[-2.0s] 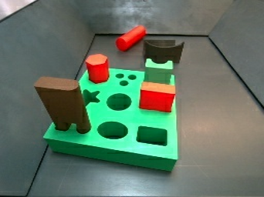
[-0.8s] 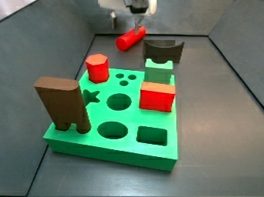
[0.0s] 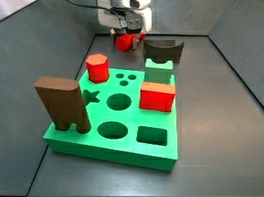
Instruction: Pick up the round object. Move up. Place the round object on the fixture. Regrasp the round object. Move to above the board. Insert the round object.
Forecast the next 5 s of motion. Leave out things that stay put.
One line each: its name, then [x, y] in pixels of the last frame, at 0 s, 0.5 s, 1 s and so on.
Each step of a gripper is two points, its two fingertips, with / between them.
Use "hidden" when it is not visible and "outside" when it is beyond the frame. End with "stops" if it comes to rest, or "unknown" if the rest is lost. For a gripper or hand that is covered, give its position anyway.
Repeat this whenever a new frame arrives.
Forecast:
red cylinder: [131, 38] [128, 38] [128, 38] [129, 35] [129, 26] [130, 12] [126, 0] [128, 0] [140, 0] [152, 0] [163, 2]
gripper: [134, 48]/[116, 44] [129, 47]/[121, 45] [129, 47]/[121, 45] [131, 46]/[123, 45] [131, 34]/[122, 33] [131, 21]/[122, 19] [131, 3]/[121, 2] outside outside outside [170, 7]/[156, 7]

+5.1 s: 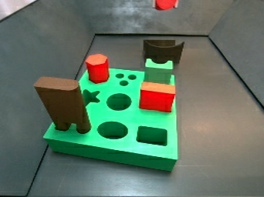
red cylinder: [165, 2] [166, 8] [165, 12] [165, 23] [165, 35] [165, 37] stops
gripper: [174, 9]/[160, 9] [176, 9]/[163, 9] [177, 8]/[163, 8] [175, 22]/[161, 21] [172, 42]/[160, 42] [183, 32]/[155, 31] [189, 7]/[158, 6] outside outside outside outside

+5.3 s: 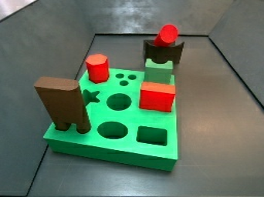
red cylinder: [165, 39] [165, 39] [165, 39] [165, 39] [165, 39] [165, 39] [164, 34] [164, 19] [162, 4] [153, 1] [142, 0]
gripper: outside outside outside outside [183, 18]/[155, 17] [180, 36]/[154, 35] [173, 36]/[161, 36] [173, 19]/[160, 18] outside outside outside

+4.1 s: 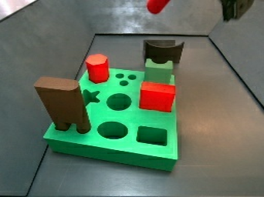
red cylinder: [161, 1] [151, 1] [140, 0] [134, 1] [133, 3] [130, 14] [125, 34] [120, 59] [116, 68] [117, 68] [119, 69]
gripper: outside outside outside outside outside outside [139, 11]/[114, 8] [132, 44]/[110, 41] [127, 57]/[107, 52] [127, 57]/[107, 52] [130, 60]/[111, 55]

